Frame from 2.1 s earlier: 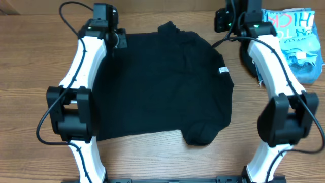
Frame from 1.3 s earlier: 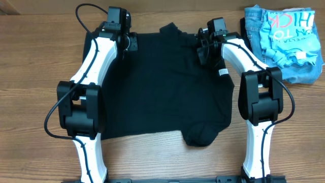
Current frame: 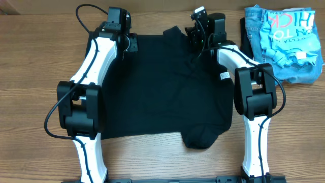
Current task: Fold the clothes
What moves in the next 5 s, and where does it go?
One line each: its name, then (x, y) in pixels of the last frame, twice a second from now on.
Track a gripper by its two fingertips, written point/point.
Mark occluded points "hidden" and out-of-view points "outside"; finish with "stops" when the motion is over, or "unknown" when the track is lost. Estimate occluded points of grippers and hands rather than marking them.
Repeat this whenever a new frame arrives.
black t-shirt: (158, 85) (158, 85) (158, 85) (162, 82) (163, 81) (161, 81) (159, 82) (157, 82) stops
robot's left gripper: (128, 45)/(131, 45) (127, 46)/(131, 45) (127, 45)/(130, 45) (127, 45)/(130, 45) (129, 39)/(130, 39) (103, 56)/(103, 56) (90, 50)/(90, 50) (106, 32)/(108, 32) (114, 37)/(117, 36) (114, 38)/(117, 38) (114, 42)/(117, 42)
robot's right gripper: (186, 29)/(195, 24) (183, 36)/(192, 31) (177, 40)/(187, 34) (200, 20)/(200, 20) (209, 23)/(231, 20) (241, 38)/(265, 40) (244, 45)/(269, 49) (228, 86)/(253, 99) (224, 128)/(236, 142) (211, 130)/(224, 139) (210, 133)/(221, 140)

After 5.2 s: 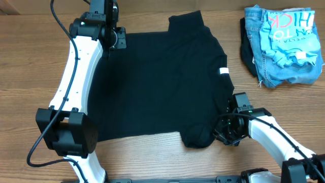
black t-shirt: (155, 83) (154, 81) (153, 80) (154, 79) (155, 75) (156, 71) (157, 68) stops
robot's left gripper: (114, 43)/(117, 42) (104, 51)/(104, 51) (79, 102)/(82, 100) (93, 149)/(95, 140) (95, 139)/(95, 139) (89, 102)/(89, 102) (90, 90)/(90, 90) (93, 84)/(93, 84) (86, 85)/(98, 74) (95, 78)/(95, 78) (105, 104)/(106, 104)
robot's right gripper: (212, 135)/(218, 139) (214, 112)/(214, 112) (211, 100)/(211, 100) (211, 99)/(211, 99) (210, 97)/(210, 97) (216, 83)/(216, 83) (223, 67)/(223, 67) (219, 63)/(219, 63) (215, 53)/(222, 57) (218, 74)/(219, 74) (225, 97)/(225, 97)

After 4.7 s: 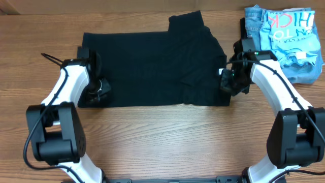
robot's left gripper: (102, 96)/(102, 96) (105, 105)/(105, 105) (96, 108)/(96, 108) (102, 109)/(102, 109) (96, 111)/(96, 111) (99, 80)/(99, 80) (101, 75)/(102, 75) (100, 75)/(104, 73) stops
robot's right gripper: (224, 90)/(224, 90) (224, 98)/(224, 98) (236, 93)/(236, 93) (221, 99)/(221, 99) (227, 98)/(227, 98) (209, 76)/(210, 76) (196, 84)/(202, 71) (191, 90)/(197, 80) (191, 92)/(195, 85) (193, 84)/(193, 84) (188, 68)/(189, 67)

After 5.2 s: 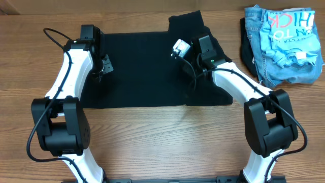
robot's left gripper: (99, 77)/(105, 74) (100, 75)/(104, 73) (101, 70)/(103, 69) (101, 69)/(103, 68) (101, 69)/(103, 68) (101, 66)/(103, 65) (112, 56)/(125, 51) (120, 57)/(134, 54) (119, 57)/(133, 54) stops
robot's right gripper: (184, 64)/(189, 55) (219, 66)/(219, 66) (207, 79)/(207, 79) (205, 77)/(205, 77) (205, 71)/(205, 71) (205, 35)/(205, 35) outside outside outside (192, 14)/(205, 13) (197, 23)/(201, 22)

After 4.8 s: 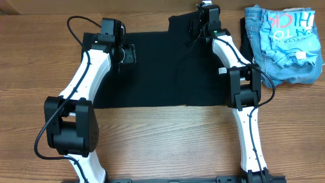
robot's left gripper: (118, 59)/(133, 56) (102, 52)/(116, 48) (83, 43)/(97, 38) (82, 41)/(93, 36) (92, 37)/(93, 37) (92, 36)/(92, 36) (92, 35)/(92, 35) (92, 36)/(93, 36) (92, 37)/(93, 37) (94, 41)/(94, 41) (89, 37)/(89, 37)
robot's right gripper: (192, 23)/(205, 21) (201, 25)/(201, 25) (202, 29)/(202, 29) (203, 30)/(203, 30) (201, 27)/(201, 27) (204, 15)/(204, 15) (204, 15)/(206, 15) (206, 26)/(214, 26) (203, 26)/(209, 25) (206, 27)/(206, 27) (212, 30)/(212, 30)

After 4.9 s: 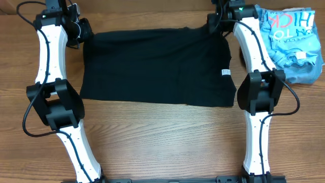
black t-shirt: (160, 67) (162, 76) (163, 83) (164, 87) (165, 87) (160, 78) (155, 68) stops
robot's left gripper: (89, 36)/(89, 36) (90, 49)/(90, 49) (87, 63)/(87, 63) (88, 82)/(96, 80) (109, 58)/(110, 58) (115, 61)/(117, 61) (97, 41)/(101, 40) (130, 48)/(138, 49) (134, 59)/(141, 66) (135, 62)/(141, 69) (134, 65)/(137, 69)
robot's right gripper: (211, 26)/(211, 26) (214, 48)/(214, 48) (214, 73)/(214, 73) (211, 93)/(216, 94) (216, 84)/(216, 84) (208, 76)/(208, 76) (209, 48)/(209, 48) (199, 51)/(199, 51) (199, 50)/(200, 50) (198, 51)/(201, 50) (199, 51)/(203, 50)

